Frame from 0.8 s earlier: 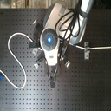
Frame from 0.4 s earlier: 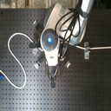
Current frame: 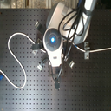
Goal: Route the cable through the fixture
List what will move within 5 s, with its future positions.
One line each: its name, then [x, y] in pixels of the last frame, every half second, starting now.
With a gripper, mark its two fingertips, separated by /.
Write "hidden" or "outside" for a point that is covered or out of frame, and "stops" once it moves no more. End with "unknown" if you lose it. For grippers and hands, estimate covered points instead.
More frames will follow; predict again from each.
white cable: [43, 51] [43, 51] [43, 50] [43, 50] [43, 50] [43, 50] [42, 50] [43, 50] [43, 50] [43, 49] [43, 49]
robot's right gripper: [55, 47]/[55, 46] [57, 43]/[57, 42] [62, 43]/[62, 42] [63, 44]/[63, 43] [61, 47]/[61, 46] [56, 48]/[57, 48] [56, 47]/[56, 47] [63, 45]/[64, 44] [62, 44]/[63, 43] [62, 42]/[62, 42] [61, 40]/[62, 40]

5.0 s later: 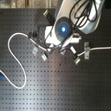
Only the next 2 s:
robot's right gripper: [61, 40]/[62, 40] [60, 38]/[61, 38] [65, 38]/[66, 39] [62, 38]/[63, 39] [57, 37]/[58, 38]

